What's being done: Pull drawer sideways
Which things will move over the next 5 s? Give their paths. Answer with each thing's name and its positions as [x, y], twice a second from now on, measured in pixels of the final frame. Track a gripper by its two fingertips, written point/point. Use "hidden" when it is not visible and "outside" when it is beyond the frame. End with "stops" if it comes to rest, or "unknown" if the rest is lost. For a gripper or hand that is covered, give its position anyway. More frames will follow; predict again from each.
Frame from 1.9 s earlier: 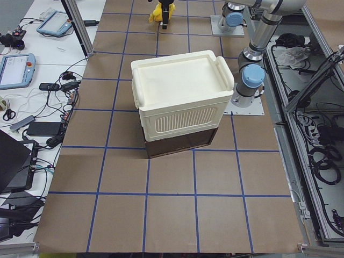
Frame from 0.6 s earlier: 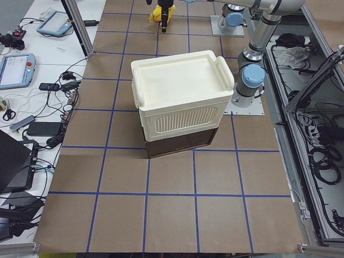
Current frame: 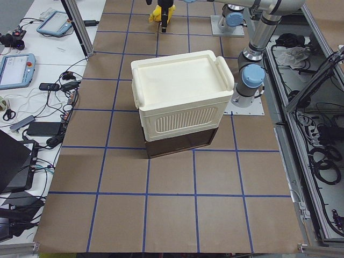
black robot gripper: [163, 32]/[164, 30] [166, 38]/[166, 34] [165, 50]/[165, 47] [162, 64]/[162, 60] [160, 77]/[160, 73] [162, 86]/[161, 82] [162, 90]/[162, 86] [163, 92]/[162, 87] [163, 93]/[162, 89] stops

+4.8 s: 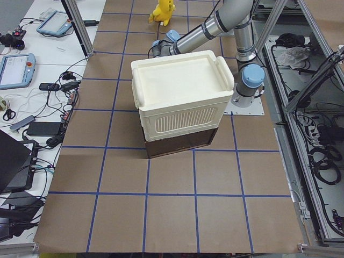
black robot gripper: [163, 95]/[162, 91] [163, 95]/[162, 91] [163, 94]/[162, 92] [163, 93]/[162, 92] [163, 93]/[163, 91] [163, 92]/[163, 90] [163, 90]/[163, 89] [163, 88]/[163, 86] [163, 85]/[162, 84] [163, 84]/[162, 82] [162, 82]/[162, 80]

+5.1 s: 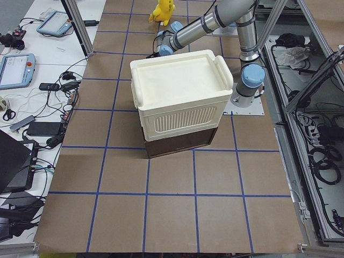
black robot gripper: [162, 81]/[162, 80] [162, 80]/[161, 78] [162, 79]/[161, 77] [162, 79]/[161, 76] [162, 79]/[161, 75] [162, 76]/[162, 72] [163, 66]/[162, 62] [163, 54]/[163, 51] [163, 42]/[163, 39] [162, 37]/[162, 34] [161, 36]/[161, 33]

